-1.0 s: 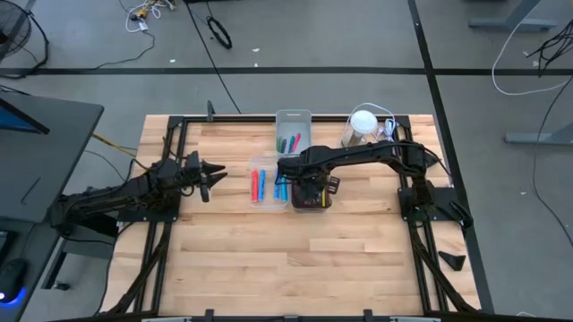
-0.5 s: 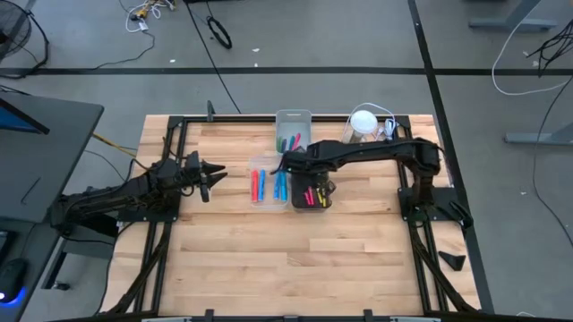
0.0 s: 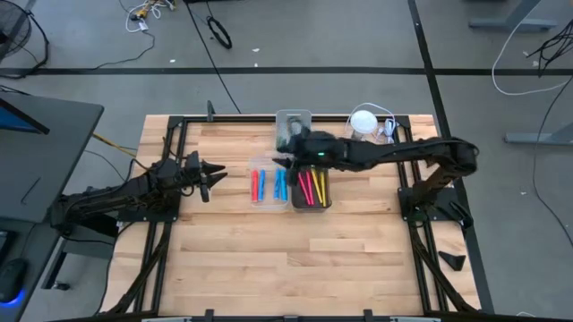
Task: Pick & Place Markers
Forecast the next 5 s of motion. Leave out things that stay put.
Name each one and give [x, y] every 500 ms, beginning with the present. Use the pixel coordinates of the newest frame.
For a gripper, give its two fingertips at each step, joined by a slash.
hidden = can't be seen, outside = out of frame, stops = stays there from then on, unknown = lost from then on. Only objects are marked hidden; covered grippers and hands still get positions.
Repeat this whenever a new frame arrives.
robot's right gripper: [273, 158]/[277, 149] [310, 149]/[314, 141] [338, 160]/[342, 154] [346, 164]/[350, 157] [354, 166]/[357, 158] [361, 159]/[365, 151] stops

